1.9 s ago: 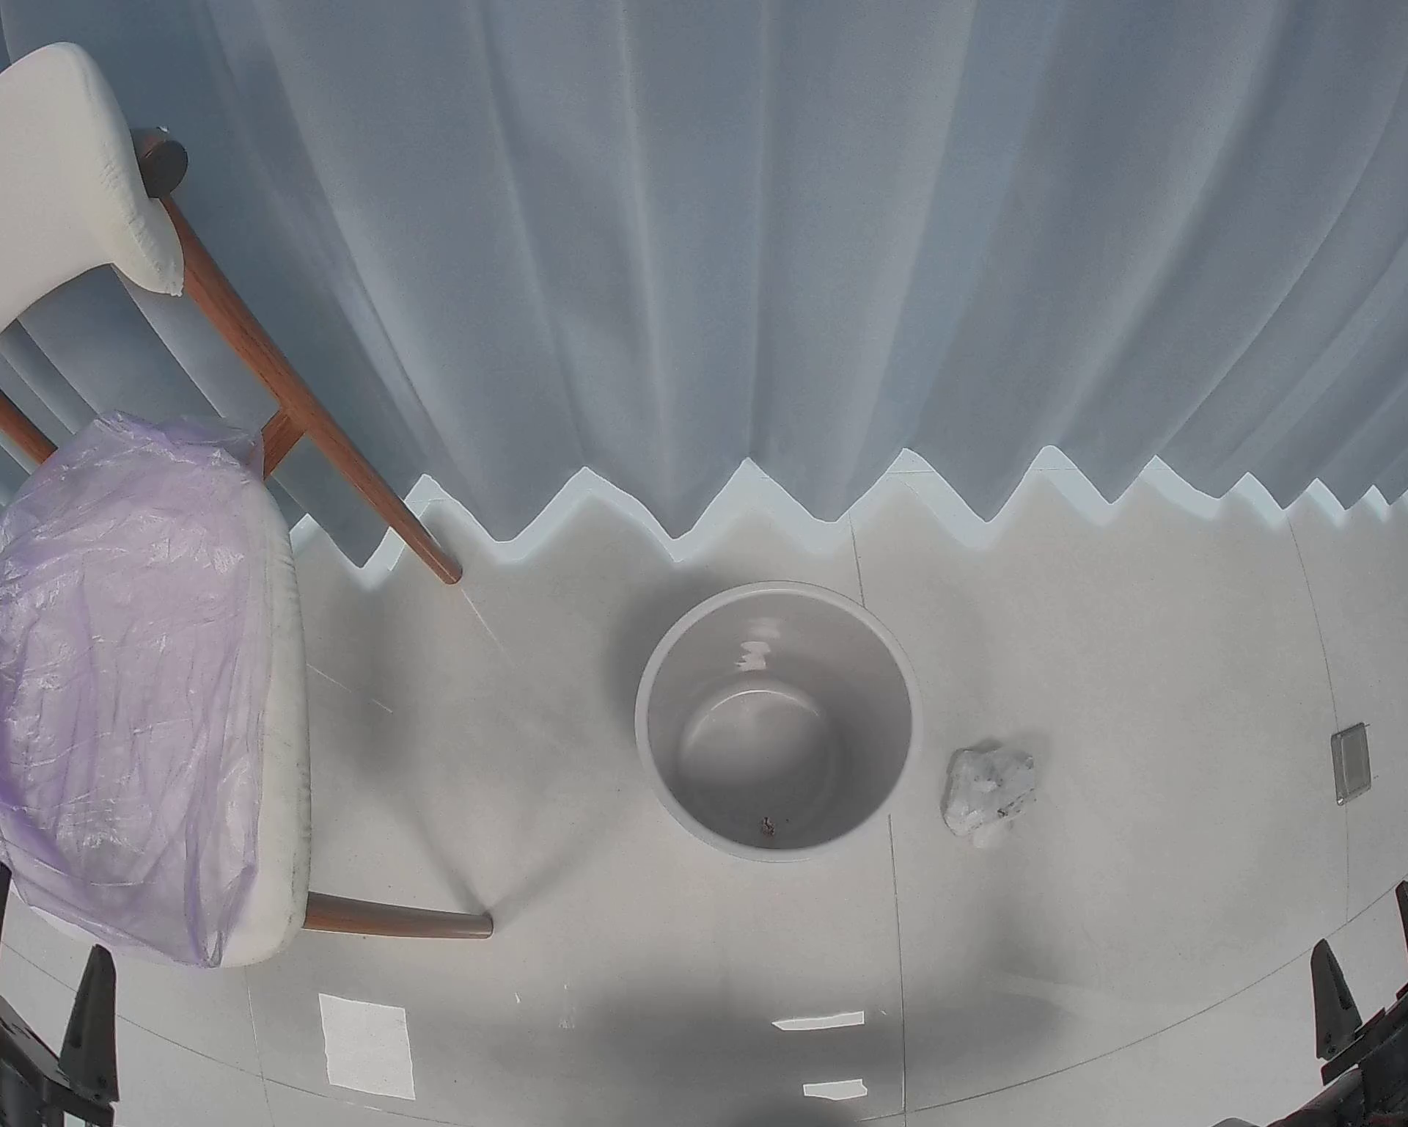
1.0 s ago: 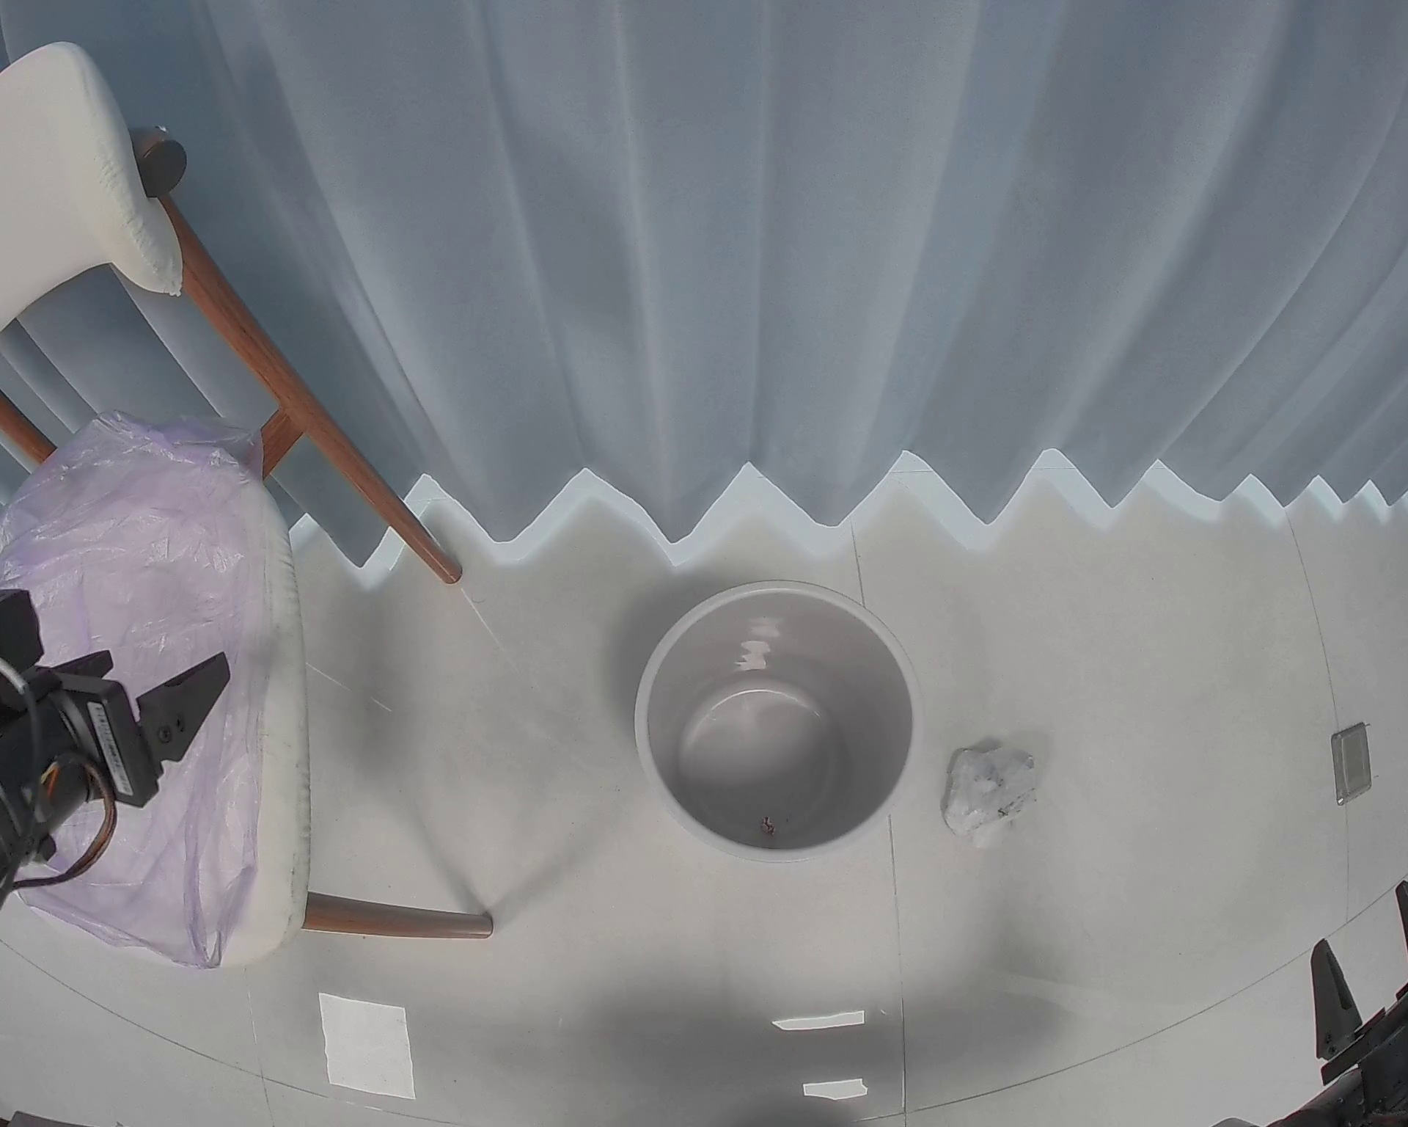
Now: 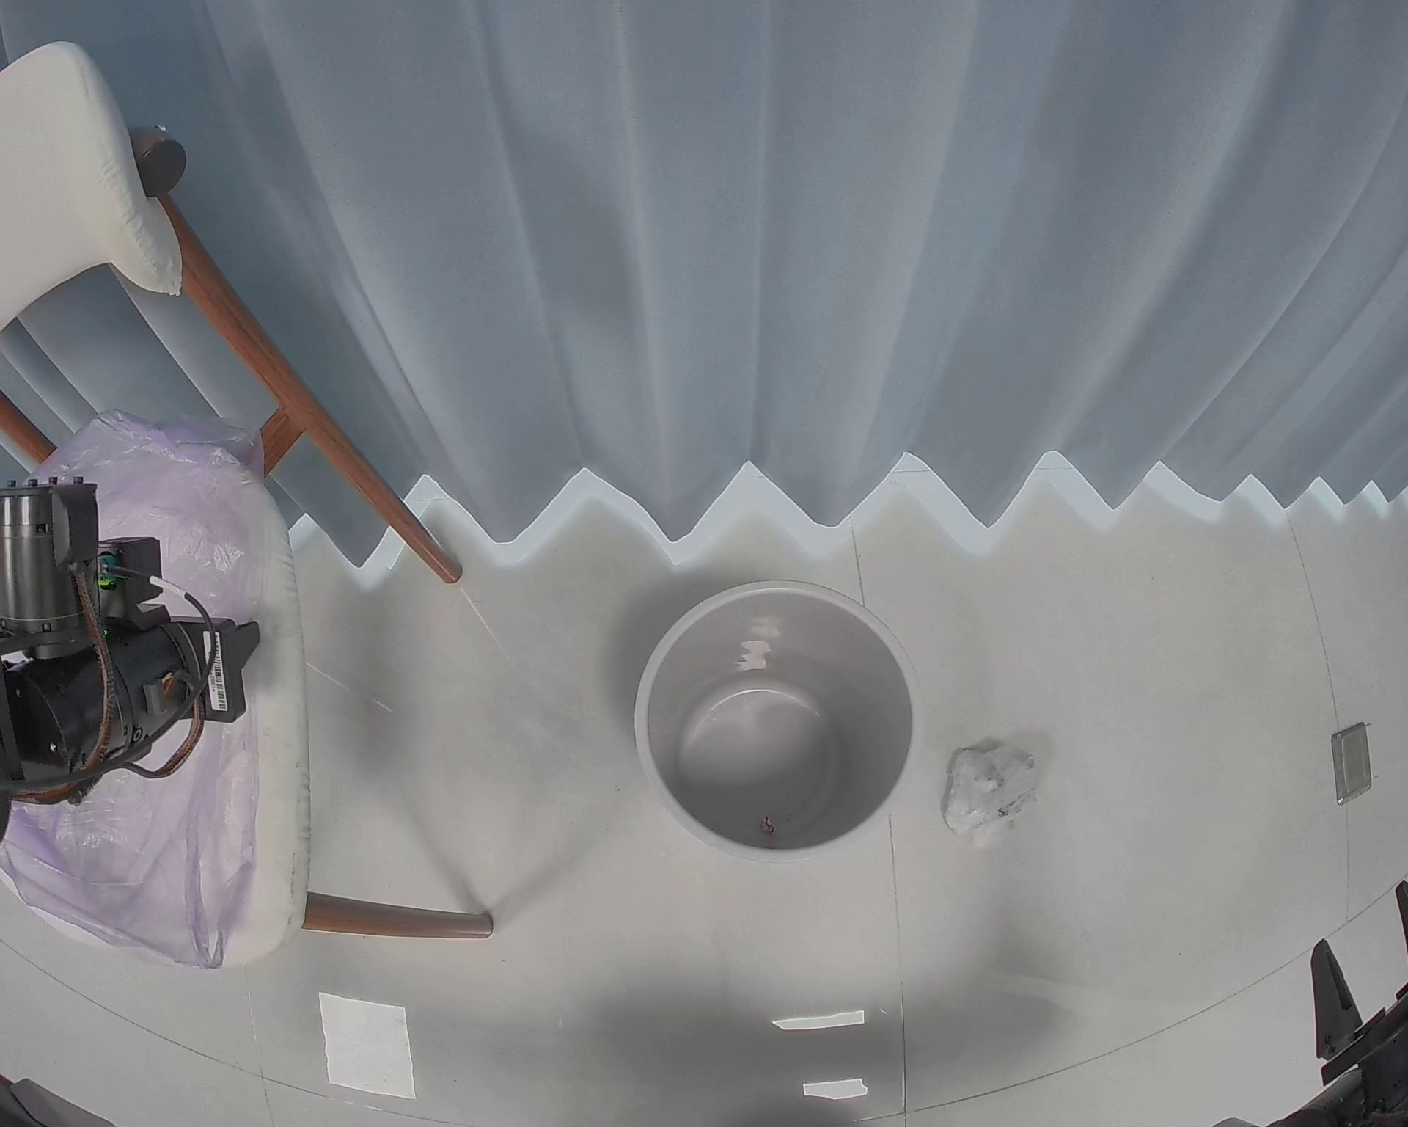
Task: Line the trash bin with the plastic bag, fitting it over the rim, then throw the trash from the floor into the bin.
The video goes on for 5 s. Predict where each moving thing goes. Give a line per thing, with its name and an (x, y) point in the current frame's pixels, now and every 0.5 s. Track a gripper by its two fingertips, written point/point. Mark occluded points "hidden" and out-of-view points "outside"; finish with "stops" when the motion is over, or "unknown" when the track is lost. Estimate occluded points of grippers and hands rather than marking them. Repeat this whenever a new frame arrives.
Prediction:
purple plastic bag: (128, 687) (135, 677) (190, 671) (338, 681) (535, 711) (681, 726) (734, 699) (788, 671) (778, 638) (802, 678) (815, 714)
robot's left gripper: (196, 630)/(251, 633) (207, 627)/(213, 627) (232, 613)/(236, 613) (383, 742)/(386, 748) (677, 765)/(682, 775) (917, 650)/(925, 656) (814, 611)/(821, 615) (664, 546)/(670, 548) (658, 460)/(665, 463) (742, 596)/(749, 601) (716, 626)/(722, 631)
robot's right gripper: (1323, 946)/(1399, 893) (1323, 946)/(1399, 893) (1323, 946)/(1399, 893) (1323, 946)/(1399, 893) (1323, 945)/(1399, 893) (1324, 945)/(1399, 893) (1324, 945)/(1399, 893) (1323, 946)/(1399, 893) (1348, 901)/outside (1246, 773)/(1286, 766) (1026, 716)/(1100, 726)

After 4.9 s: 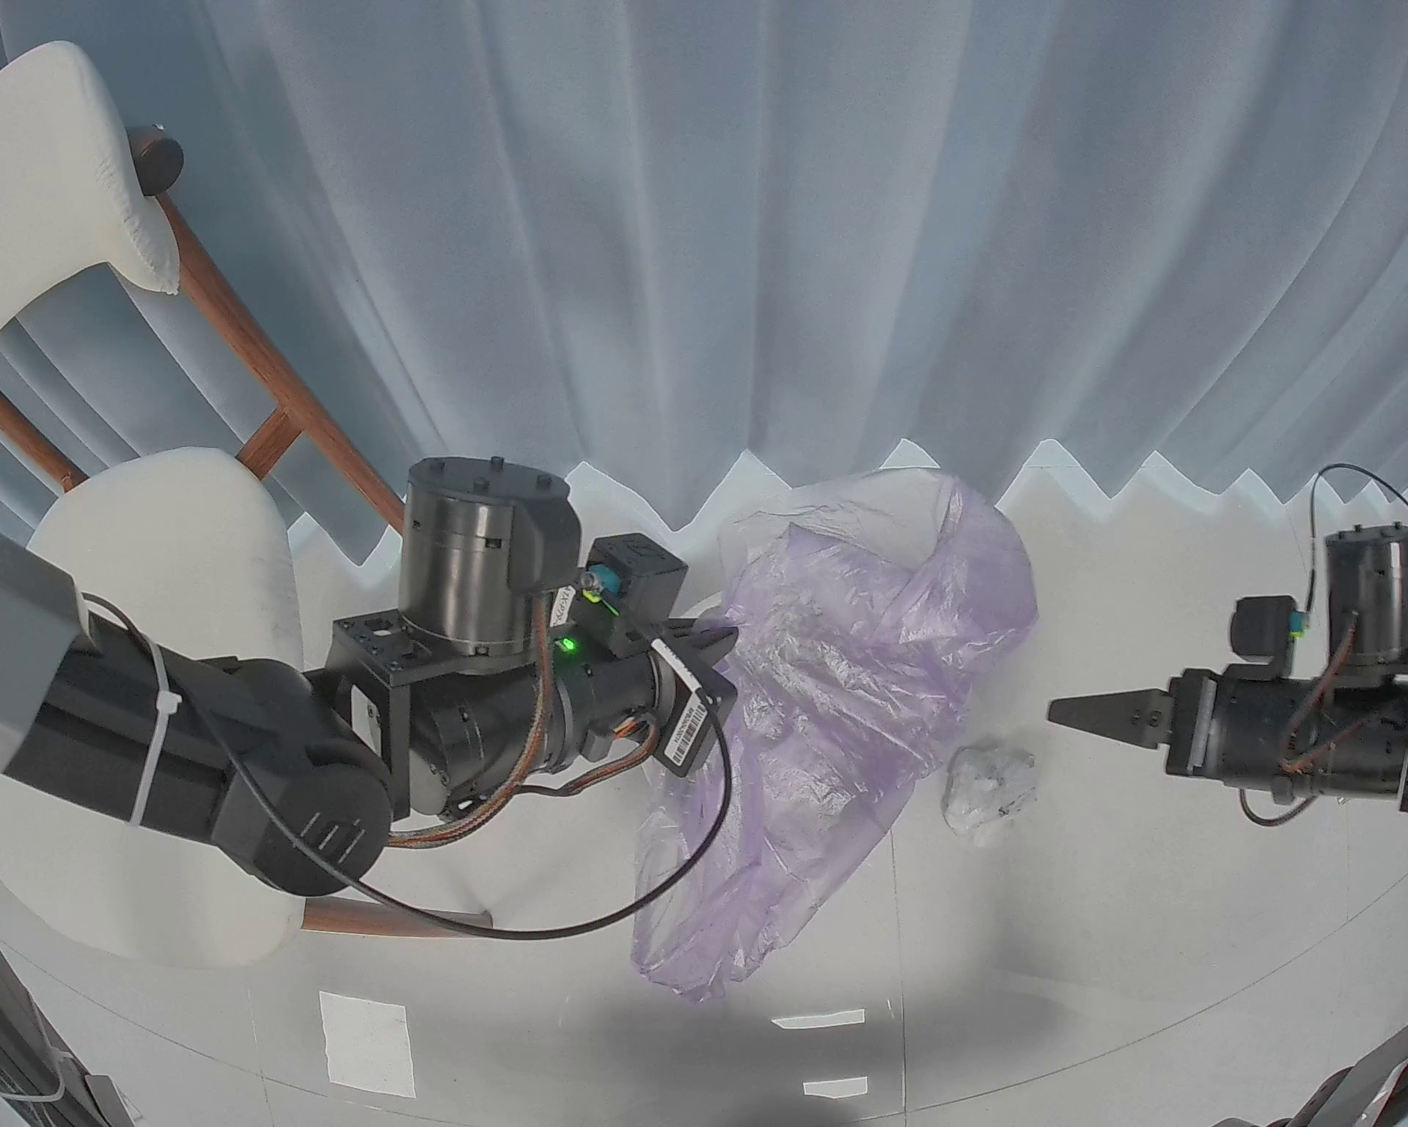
purple plastic bag: (818, 713) (801, 720) (768, 693) (768, 673) (769, 657) (773, 661) (778, 665) (781, 665) (781, 661) (785, 643) (783, 669)
robot's left gripper: (722, 630)/(729, 635) (702, 606)/(709, 609) (681, 570)/(688, 574) (699, 583)/(707, 587) (753, 571)/(760, 574) (739, 589)/(746, 592) (777, 598)/(784, 601) (774, 570)/(781, 572) (770, 555)/(777, 557) (792, 577)/(799, 579) (793, 624)/(800, 626)
robot's right gripper: (1057, 716)/(1127, 729) (976, 743)/(1056, 742) (887, 789)/(939, 779) (823, 733)/(829, 732) (774, 719)/(779, 718) (811, 690)/(816, 690) (986, 712)/(991, 713) (834, 892)/(840, 891) (718, 908)/(724, 908) (796, 769)/(801, 770) (727, 871)/(733, 871)

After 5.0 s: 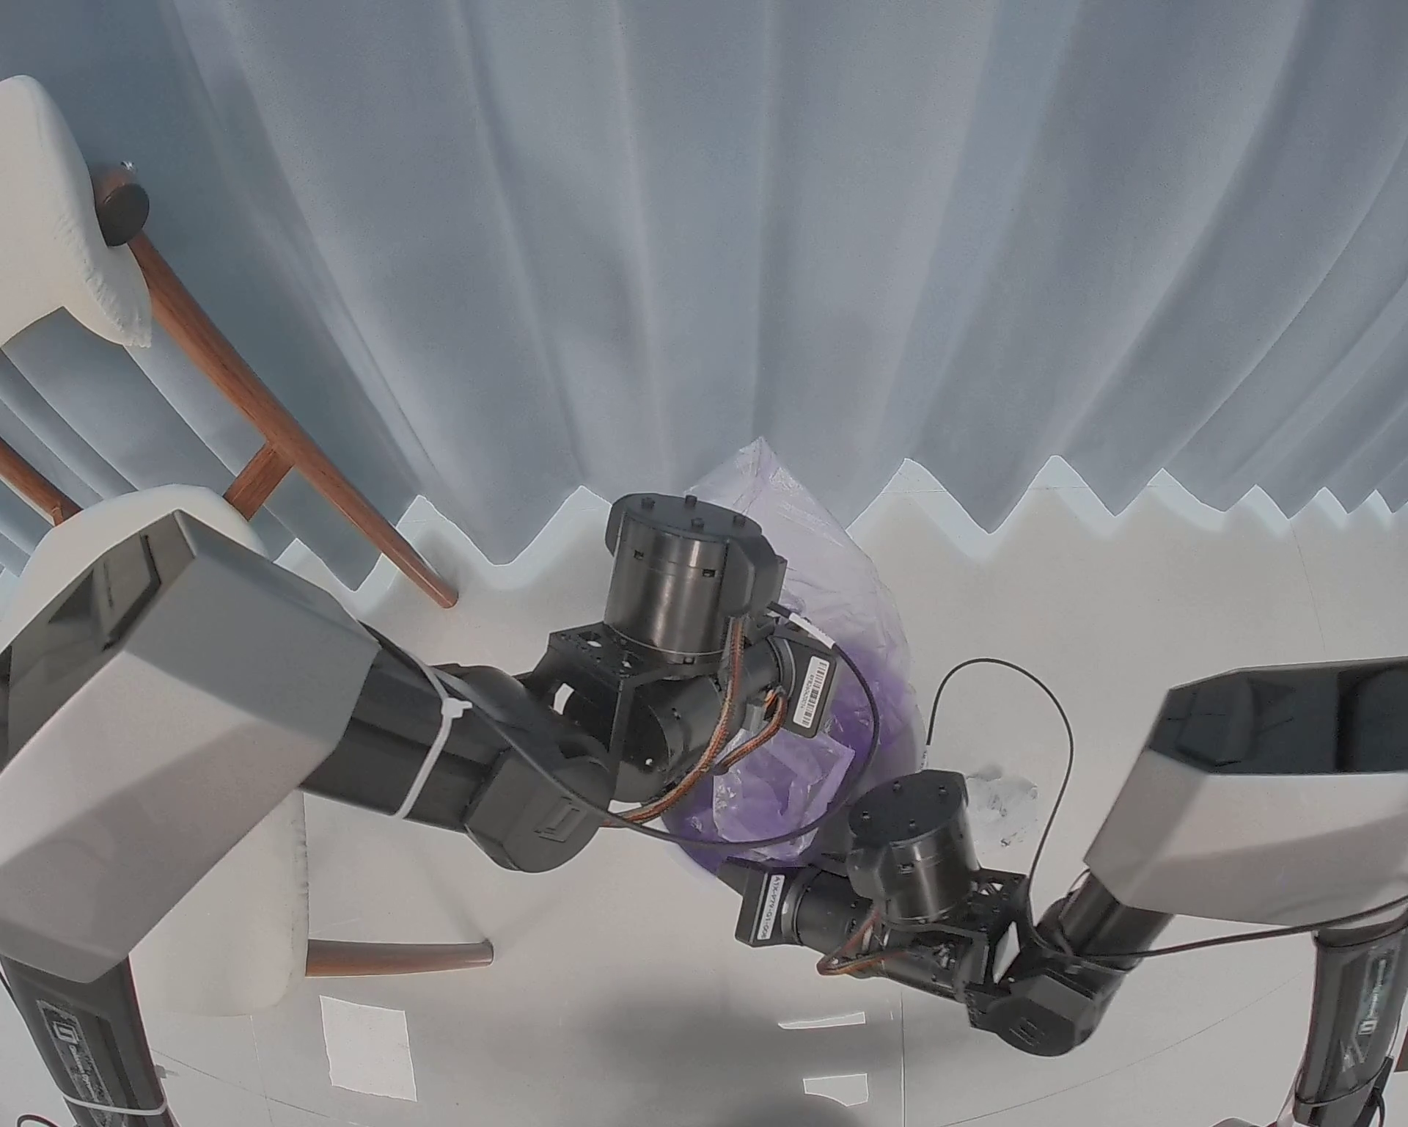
purple plastic bag: (783, 669) (796, 702) (821, 712) (783, 766) (816, 764) (803, 762) stops
robot's left gripper: (793, 624)/(800, 626) (775, 697)/(781, 700) (790, 760)/(796, 765) (768, 769)/(774, 774) (733, 780)/(739, 785) (761, 832)/(766, 837) (759, 831)/(764, 836) (761, 829)/(767, 834) (767, 828)/(773, 833) (700, 776)/(822, 858) (603, 793)/(720, 864)
robot's right gripper: (727, 871)/(733, 871) (968, 873)/(973, 874) (968, 640)/(973, 642) (775, 740)/(781, 740) (877, 726)/(882, 726) (939, 703)/(969, 708) (876, 696)/(959, 722) (839, 674)/(925, 704) (849, 718)/(854, 719) (876, 734)/(882, 735) (889, 723)/(894, 724)

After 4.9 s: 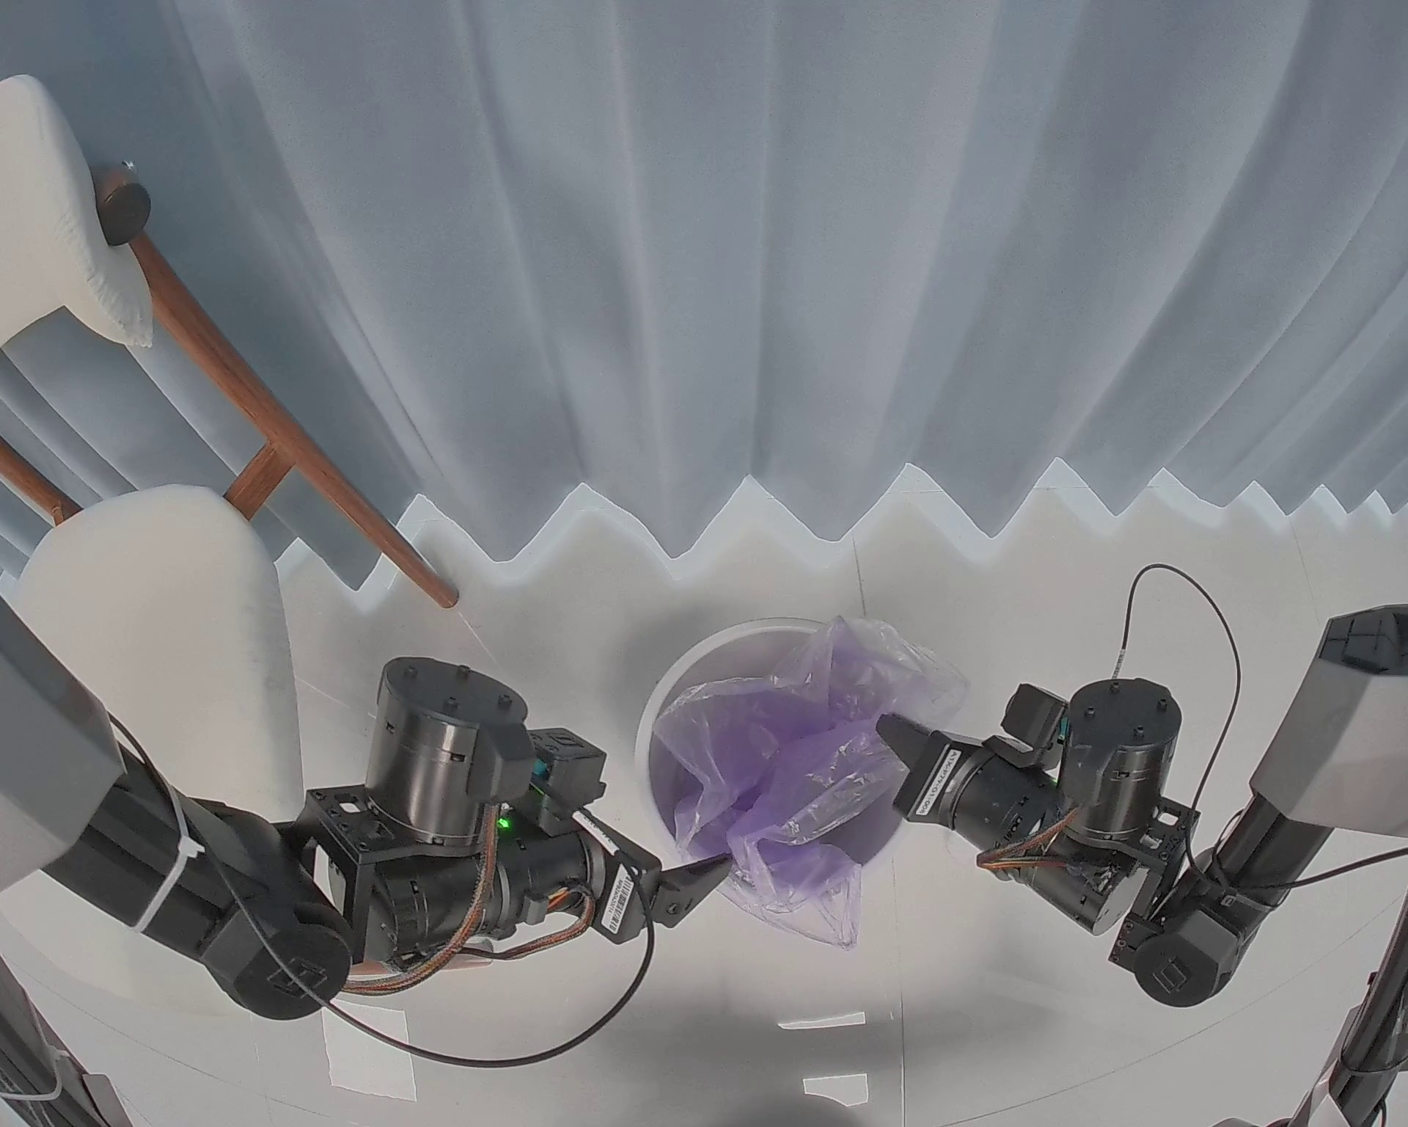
purple plastic bag: (794, 766) (798, 764) (803, 759) (804, 723) (796, 673) (794, 667) (796, 669) (797, 670) (799, 671) (803, 673) (799, 713)
robot's left gripper: (605, 790)/(723, 861) (633, 780)/(746, 844) (691, 785)/(696, 787) (661, 709)/(667, 711) (651, 641)/(657, 641) (634, 645)/(639, 643) (640, 648)/(645, 647) (640, 615)/(645, 614) (642, 608)/(648, 607) (638, 613)/(643, 612) (572, 729)/(578, 729)
robot's right gripper: (886, 727)/(891, 728) (901, 707)/(906, 708) (949, 681)/(954, 683) (1008, 639)/(1012, 641) (965, 572)/(969, 574) (952, 611)/(956, 612) (959, 586)/(1004, 603) (949, 592)/(1006, 628) (837, 687)/(914, 713) (807, 658)/(867, 681) (891, 811)/(896, 812)

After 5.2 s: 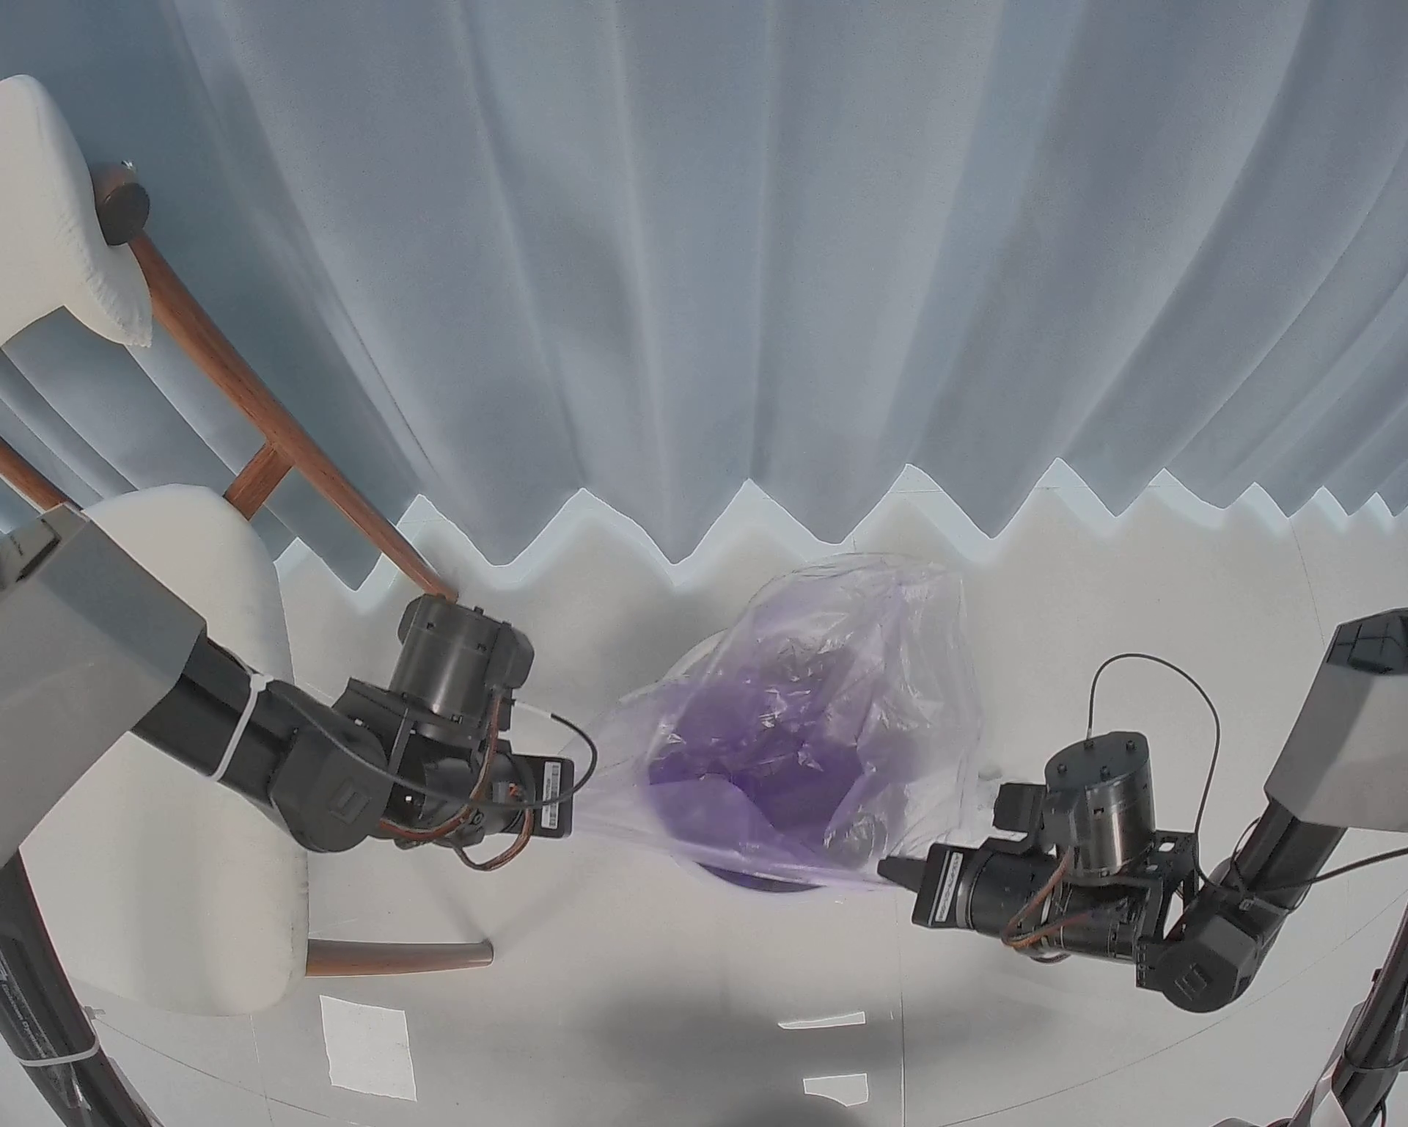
purple plastic bag: (794, 740) (807, 774) (813, 783) (816, 784) (820, 786) (821, 788) (822, 788) (823, 783) (822, 771) (821, 758) (818, 737)
robot's left gripper: (540, 790)/(545, 790) (568, 825)/(574, 826) (590, 858)/(596, 860) (575, 848)/(591, 853) (527, 796)/(639, 828) (541, 859)/(658, 917) (632, 783)/(744, 872) (678, 790)/(774, 902) (767, 776)/(856, 882) (761, 707)/(767, 711) (745, 689)/(750, 692)
robot's right gripper: (887, 869)/(892, 869) (895, 925)/(901, 924) (917, 921)/(922, 921) (931, 921)/(939, 922) (899, 908)/(988, 909) (929, 886)/(1016, 887) (956, 853)/(1043, 854) (948, 760)/(1032, 764) (939, 724)/(1023, 725) (935, 716)/(1018, 715) (960, 671)/(977, 671)

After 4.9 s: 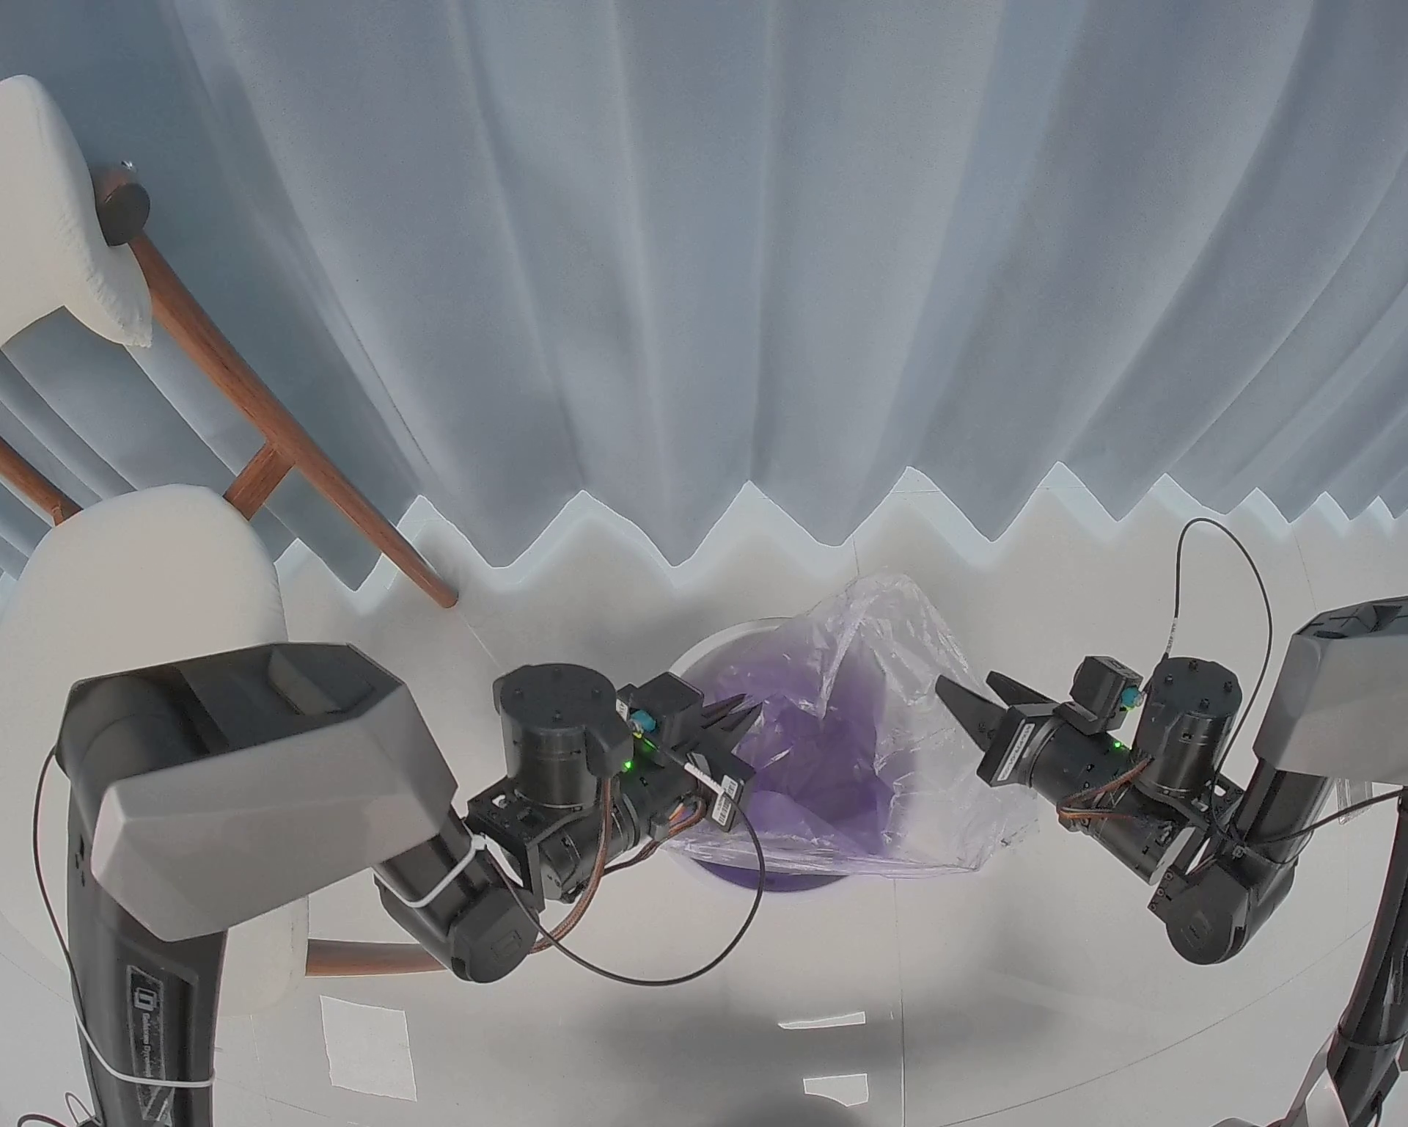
purple plastic bag: (821, 744) (810, 709) (791, 709) (786, 735) (784, 745) (782, 745) (781, 744) (782, 749) stops
robot's left gripper: (748, 699)/(754, 702) (706, 619)/(711, 621) (639, 580)/(644, 580) (613, 639)/(618, 638) (584, 675)/(624, 671) (506, 676)/(606, 653) (544, 753)/(653, 742) (551, 826)/(662, 838) (533, 901)/(647, 932) (546, 926)/(660, 963) (564, 854)/(687, 880)
robot's right gripper: (945, 686)/(991, 685) (971, 620)/(975, 621) (950, 575)/(954, 576) (943, 629)/(947, 629) (921, 652)/(978, 651) (979, 653)/(1045, 667) (963, 698)/(1031, 709) (937, 759)/(1008, 761) (938, 853)/(1011, 843) (935, 868)/(1006, 855) (924, 820)/(994, 805)

